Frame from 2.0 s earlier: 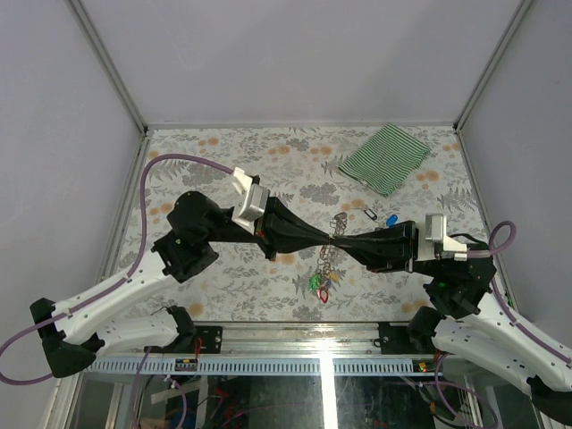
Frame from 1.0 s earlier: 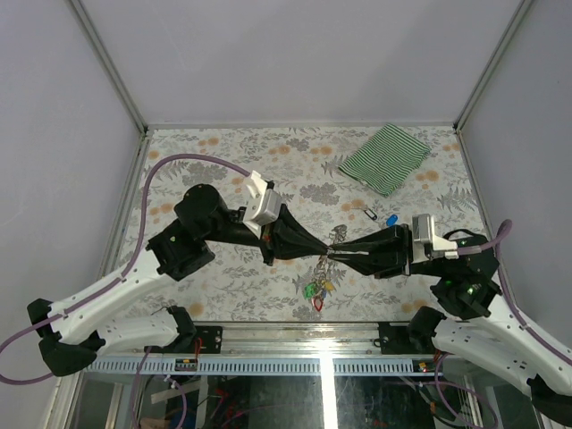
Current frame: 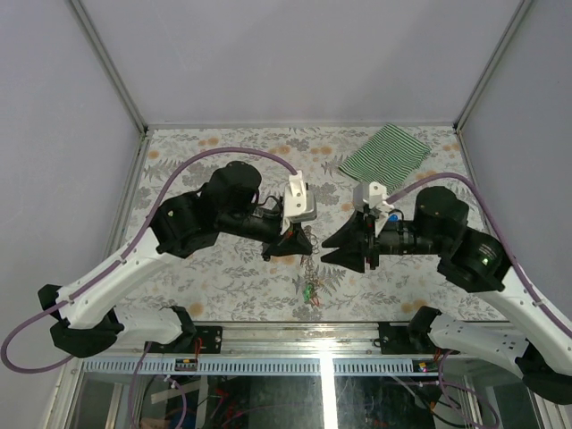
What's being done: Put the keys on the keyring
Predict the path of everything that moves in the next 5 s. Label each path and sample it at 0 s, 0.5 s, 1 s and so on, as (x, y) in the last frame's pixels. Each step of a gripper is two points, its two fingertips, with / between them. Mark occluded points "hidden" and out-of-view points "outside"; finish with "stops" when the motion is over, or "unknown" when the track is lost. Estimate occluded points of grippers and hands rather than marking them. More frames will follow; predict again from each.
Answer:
large metal keyring with coloured key tags: (310, 263) (309, 264) (308, 264) (309, 266) (315, 268) (324, 269) stops
key with red tag: (305, 258) (304, 260) (304, 261) (303, 263) (311, 262) (320, 264) (320, 266) (322, 265) (321, 266) (321, 268) (320, 272)
robot's left gripper: (313, 251)/(313, 251) (311, 253)/(311, 253) (312, 254)/(312, 254) (312, 256)/(312, 256) (309, 251)/(309, 257) (310, 244)/(310, 254) (318, 250)/(316, 263) (323, 257)/(321, 267) stops
robot's right gripper: (322, 258)/(323, 245) (316, 261)/(317, 249) (313, 257)/(313, 251) (313, 254)/(313, 254) (319, 257)/(319, 257) (329, 258)/(329, 258) stops

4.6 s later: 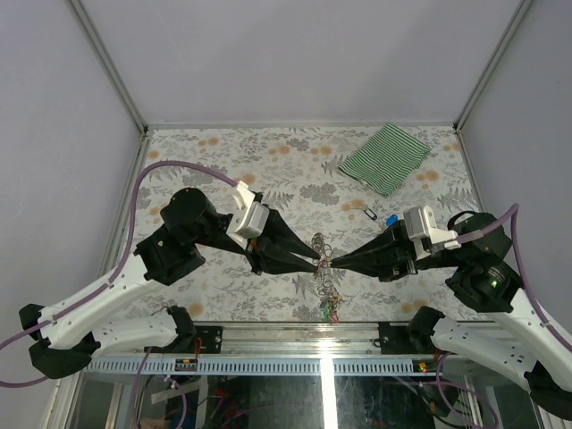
large metal keyring with coloured key tags: (326, 273) (327, 272) (327, 271) (328, 267) (330, 260) (327, 256) (332, 257) (333, 257) (323, 255) (317, 273) (315, 277)
key with red tag: (321, 268) (319, 273) (319, 275) (322, 263) (322, 253) (325, 247) (327, 249) (323, 252) (310, 254) (297, 267) (295, 272)
robot's left gripper: (322, 260)/(319, 268) (322, 263)/(322, 265) (322, 262)/(322, 263) (324, 255)/(322, 264) (320, 240)/(319, 254) (328, 238)/(327, 249) (332, 241)/(332, 246) (332, 245)/(332, 245) (324, 245)/(324, 245) (314, 262)/(314, 262) (311, 267)/(311, 267)
robot's right gripper: (330, 261)/(330, 261) (329, 259)/(329, 259) (330, 257)/(330, 257) (329, 252)/(329, 252) (333, 241)/(333, 241) (333, 238)/(333, 238) (333, 237)/(333, 237) (336, 242)/(337, 235) (342, 252)/(343, 241) (327, 264)/(327, 253) (317, 269)/(316, 257)

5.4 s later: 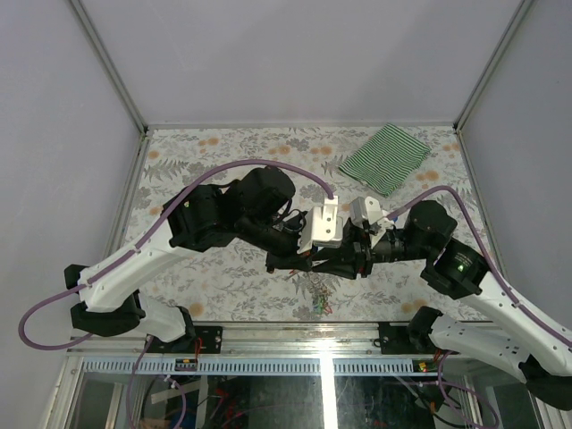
large metal keyring with coloured key tags: (317, 276) (317, 277) (318, 278) (319, 276) (322, 278) (323, 279) (324, 275) (325, 271) (329, 272) (328, 271) (333, 272)
key with red tag: (295, 273) (296, 275) (304, 274) (314, 270) (317, 271) (320, 272) (322, 270) (324, 268) (326, 266) (328, 266) (331, 266)
robot's left gripper: (311, 267)/(311, 268) (312, 269)/(312, 269) (310, 267)/(309, 273) (312, 264)/(312, 273) (317, 262)/(316, 275) (322, 266)/(320, 278) (325, 267)/(323, 277) (327, 266)/(326, 275) (326, 259)/(325, 270) (328, 264)/(327, 268) (331, 266)/(331, 267)
robot's right gripper: (313, 268)/(312, 259) (313, 266)/(313, 266) (318, 267)/(318, 267) (321, 267)/(321, 267) (323, 269)/(323, 269) (326, 268)/(326, 268) (328, 263)/(328, 263) (330, 258)/(330, 258) stops

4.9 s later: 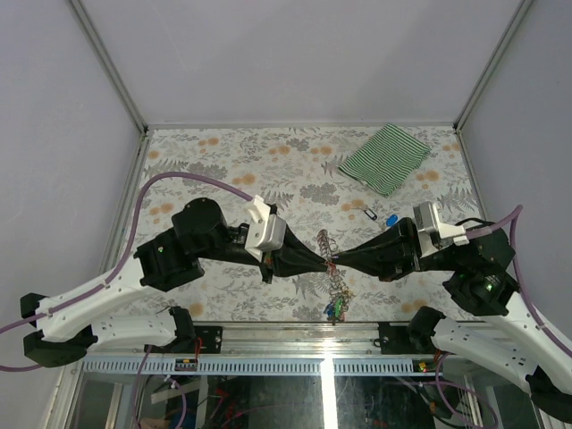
large metal keyring with coloured key tags: (333, 273) (333, 267) (331, 265) (333, 262) (338, 259) (335, 258) (333, 265) (336, 269) (320, 271) stops
key with red tag: (331, 266) (333, 267) (334, 260) (334, 253) (334, 249) (334, 249) (336, 252) (335, 257) (320, 262) stops
robot's left gripper: (329, 265)/(329, 267) (332, 262)/(331, 267) (322, 247)/(322, 259) (330, 243)/(330, 257) (335, 242)/(335, 257) (338, 244)/(338, 254) (339, 250)/(339, 250) (337, 252)/(337, 253) (323, 260)/(323, 261) stops
robot's right gripper: (332, 256)/(332, 256) (332, 253)/(332, 253) (335, 249)/(335, 249) (335, 244)/(335, 244) (335, 242)/(335, 242) (335, 242)/(335, 242) (334, 243)/(334, 243) (345, 249)/(346, 239) (328, 255)/(328, 243) (325, 260)/(326, 250) (322, 261)/(322, 254)

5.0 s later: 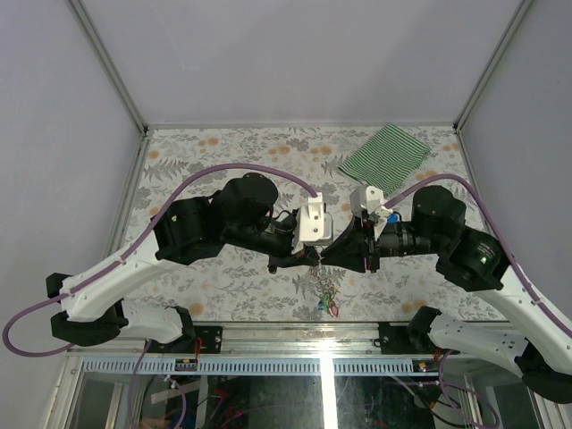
large metal keyring with coloured key tags: (323, 272) (321, 270) (323, 272) (326, 270) (323, 266) (325, 266) (329, 267) (333, 267) (336, 264) (337, 262) (334, 258)
key with red tag: (318, 264) (320, 265) (323, 266) (325, 263) (326, 262) (327, 261) (330, 261) (333, 257) (333, 256) stops
robot's left gripper: (319, 262)/(319, 262) (319, 261)/(319, 262) (311, 257)/(311, 265) (320, 250)/(320, 259) (324, 254)/(324, 260) (324, 256)/(324, 257) (327, 255)/(327, 255) (331, 254)/(331, 254) (332, 255)/(332, 255) (333, 254)/(333, 255) (330, 249)/(330, 256)
robot's right gripper: (322, 261)/(321, 255) (321, 260)/(321, 260) (327, 261)/(327, 261) (326, 254)/(326, 254) (328, 252)/(328, 252) (329, 252)/(329, 252) (332, 251)/(332, 251) (335, 249)/(335, 249) (337, 246)/(337, 246) (340, 243)/(340, 243) (336, 241)/(336, 241)

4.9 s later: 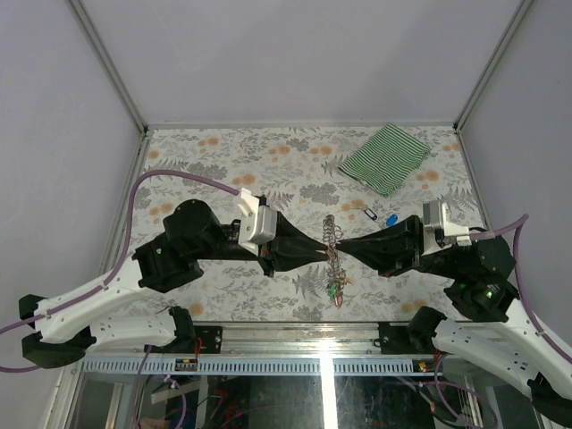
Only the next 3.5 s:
large metal keyring with coloured key tags: (334, 257) (332, 258) (331, 252) (335, 246) (333, 246) (320, 250) (311, 252) (308, 253)
key with red tag: (332, 252) (329, 251) (327, 248) (332, 242) (331, 241) (312, 243) (289, 237) (283, 236)
robot's left gripper: (330, 250)/(330, 255) (328, 243)/(329, 253) (322, 232)/(325, 244) (275, 187)/(286, 195) (237, 192)/(263, 198) (223, 200)/(251, 203) (222, 203)/(250, 206) (223, 209)/(252, 209)
robot's right gripper: (336, 242)/(336, 242) (334, 242)/(334, 242) (332, 241)/(332, 241) (335, 231)/(335, 231) (342, 233)/(342, 233) (302, 228)/(302, 228) (287, 233)/(290, 230) (294, 227)/(311, 216)

